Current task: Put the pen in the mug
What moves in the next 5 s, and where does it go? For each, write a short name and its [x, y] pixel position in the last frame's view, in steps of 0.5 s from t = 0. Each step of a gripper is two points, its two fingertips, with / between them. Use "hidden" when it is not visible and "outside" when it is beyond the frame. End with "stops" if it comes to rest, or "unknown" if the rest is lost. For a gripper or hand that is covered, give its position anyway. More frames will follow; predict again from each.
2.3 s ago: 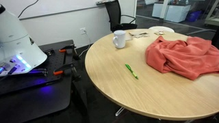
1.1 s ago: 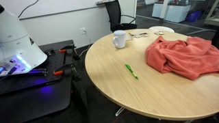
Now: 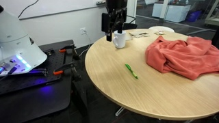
green pen: [132, 71] [132, 71] [132, 71] [132, 71] [132, 71] [132, 71] [132, 71] [134, 62] [136, 52] [134, 40] [120, 18]
gripper: [110, 41]/[120, 33] [110, 41]/[120, 33] [114, 51]/[126, 42] [122, 63]/[135, 55] [125, 72]/[138, 65] [127, 77]/[140, 71] [132, 79]/[140, 75] [136, 78]/[138, 77] [141, 70]/[142, 69] [145, 45]/[146, 44] [132, 21]/[133, 21]

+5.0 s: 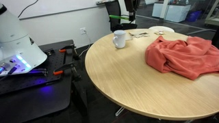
green pen: [120, 18] [115, 14] [110, 10] [108, 9] [110, 11] [112, 13] [114, 14] [114, 14] [112, 12] [112, 10] [112, 10]
gripper: [132, 21]/[133, 21] [126, 10]/[126, 10] [123, 10]/[122, 10] [122, 10]/[121, 10] [122, 12]/[121, 12] [120, 14]/[118, 14] [120, 13]/[118, 12] [118, 9]/[117, 9] [115, 6]/[113, 5] [113, 2]/[111, 2] [113, 2]/[111, 1]

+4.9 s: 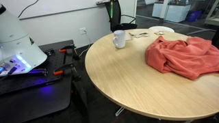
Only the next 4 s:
green pen: [112, 9] [113, 11] [116, 16] [118, 20] [119, 24] [119, 28] [119, 32] [119, 35] [119, 37]
gripper: [113, 1]/[111, 1] [113, 3]/[112, 3] [115, 7]/[114, 7] [119, 9]/[118, 10] [119, 14]/[118, 14] [119, 17]/[117, 17] [120, 21]/[118, 21] [122, 24]/[117, 24] [125, 24]/[115, 24]

